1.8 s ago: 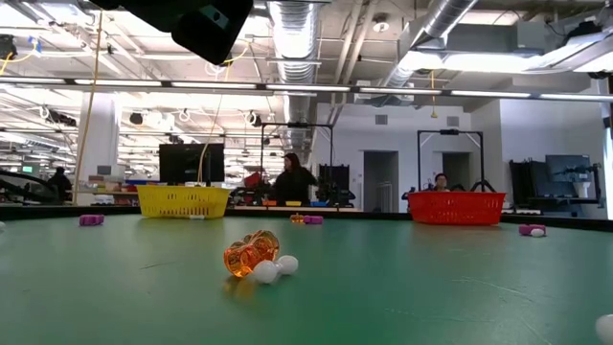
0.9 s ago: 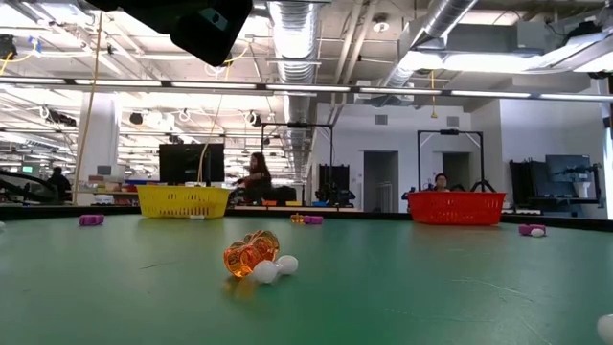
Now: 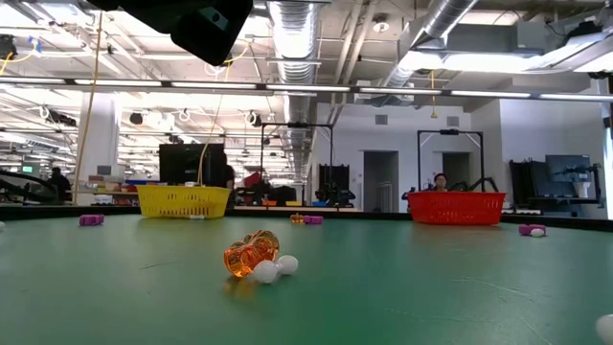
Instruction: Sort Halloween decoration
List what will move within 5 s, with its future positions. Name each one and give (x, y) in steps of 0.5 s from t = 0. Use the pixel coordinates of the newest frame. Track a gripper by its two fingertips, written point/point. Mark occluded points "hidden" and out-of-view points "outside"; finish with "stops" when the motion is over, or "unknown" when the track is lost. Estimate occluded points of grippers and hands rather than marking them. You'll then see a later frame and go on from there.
small orange toy: hidden hidden hidden hidden (434, 127) (432, 140) hidden hidden hidden hidden hidden
robot's left gripper: outside outside outside outside (209, 5)/(209, 5) (199, 13)/(199, 13) (180, 47)/(180, 47) (145, 10)/(145, 10) outside outside outside
robot's right gripper: outside outside outside (568, 137)/(551, 135) (430, 128)/(433, 126) (433, 158)/(444, 155) (441, 144)/(453, 141) (416, 74)/(420, 98) outside outside outside

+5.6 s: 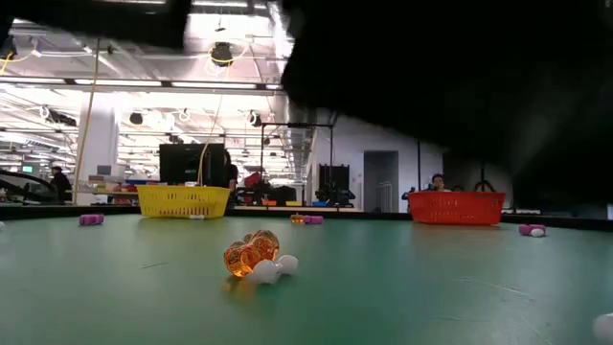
white toy bone: (609, 329) hidden (594, 332) (540, 324) (497, 319) (478, 320) (478, 314) hidden hidden hidden hidden
robot's left gripper: outside outside outside (511, 320)/outside (454, 307)/(410, 330) (451, 313)/(412, 335) (438, 323)/(436, 325) (373, 44)/(373, 44) outside outside outside

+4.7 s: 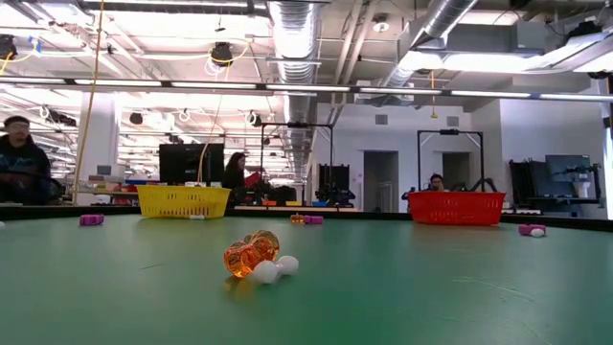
purple toy: (532, 230) (532, 230) (532, 230) (532, 230) (532, 230) (532, 230) (532, 230) (528, 229) (500, 224) (479, 209) (416, 182)
robot's right gripper: outside outside outside (441, 47)/(442, 64) (455, 143)/(472, 154) (478, 196)/(501, 197) (519, 223)/(541, 217) (517, 243)/(537, 234) (516, 226)/(516, 226) (502, 213)/(503, 213) (442, 197)/(442, 197)

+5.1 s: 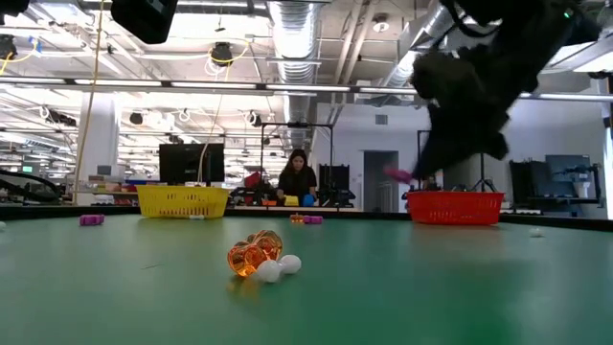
robot's left gripper: outside outside outside outside outside outside (210, 80)/(211, 73) (340, 79)/(337, 63) (348, 106)/(339, 102) (328, 167)/(295, 161) (295, 257)/(250, 276)
robot's right gripper: (416, 180)/(416, 180) (328, 85)/(328, 86) (214, 125)/(214, 125) (193, 155)/(198, 158) (238, 123)/(247, 129) (392, 54)/(393, 57) (450, 19)/(446, 27) outside outside stops

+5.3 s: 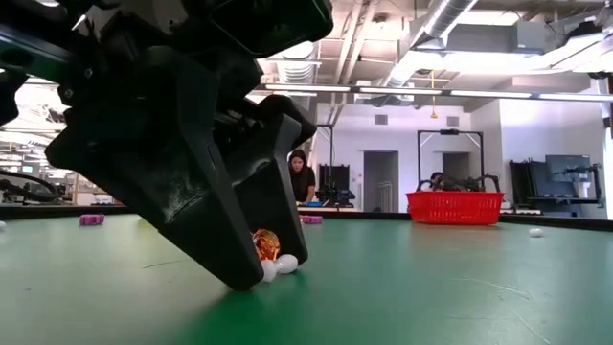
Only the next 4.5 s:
translucent orange pumpkin toy: (254, 253) (251, 252) (287, 134) (312, 177) (313, 226) (312, 236) (306, 237) (307, 237) (308, 237) (418, 152)
white toy bone: (275, 267) (275, 267) (302, 147) hidden (570, 246) (575, 240) (576, 235) (574, 232) stops
robot's left gripper: (280, 275)/(233, 300) (247, 286)/(219, 300) (299, 165)/(284, 165) (312, 180)/(305, 178) (346, 181)/(343, 182) (342, 235)/(336, 246) (326, 222)/(316, 226) (298, 257)/(286, 268) (285, 271)/(280, 276) (411, 169)/(414, 170)

